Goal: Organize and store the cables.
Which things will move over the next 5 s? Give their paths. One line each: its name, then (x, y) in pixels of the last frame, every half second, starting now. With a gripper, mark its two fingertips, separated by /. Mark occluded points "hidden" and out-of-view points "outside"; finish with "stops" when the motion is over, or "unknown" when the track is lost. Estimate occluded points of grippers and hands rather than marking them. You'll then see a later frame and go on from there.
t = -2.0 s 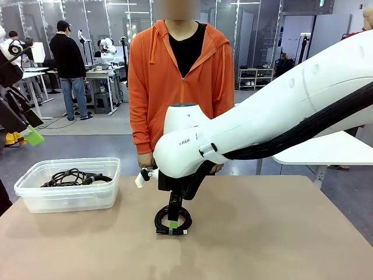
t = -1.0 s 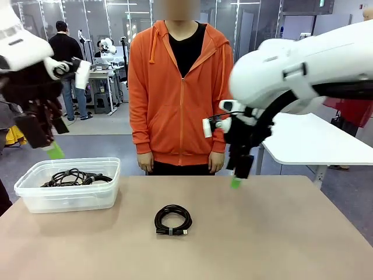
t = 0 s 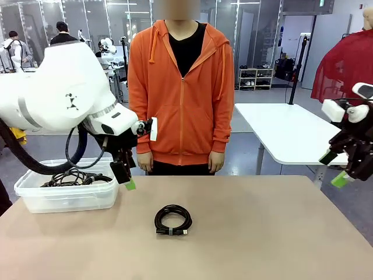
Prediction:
robot's left gripper: (132, 185)/(133, 165) (133, 196)/(134, 177) (133, 198)/(134, 179) (133, 198)/(134, 179) (135, 202)/(137, 182) (153, 220)/(158, 200) (168, 223)/(169, 204) (170, 228)/(171, 210) (170, 235)/(172, 217) (168, 232)/(169, 226) (170, 231)/(170, 227)
robot's right gripper: (323, 164)/(335, 184) (328, 162)/(339, 182) (336, 166)/(344, 184) stops

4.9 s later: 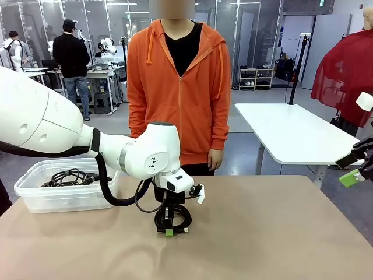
coiled black cable: (173, 219) (159, 199) (144, 178) (130, 158) (75, 157) (85, 163) (83, 162) (86, 157) (89, 160) (95, 170) (97, 177)
robot's left gripper: (170, 230)/(170, 228) (169, 224)/(169, 221) (156, 187)/(157, 184) (123, 170)/(124, 167) (72, 170)/(73, 167) (85, 173)/(86, 171) (84, 172)/(84, 170) (88, 166)/(88, 164) (91, 167)/(91, 166) (98, 176)/(97, 175) (100, 179)/(98, 173)

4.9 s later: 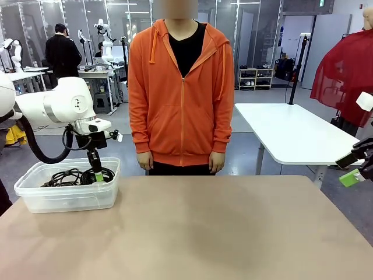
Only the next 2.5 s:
robot's left gripper: (100, 179)/(98, 175) (100, 176)/(97, 170) (99, 171)/(96, 164) stops

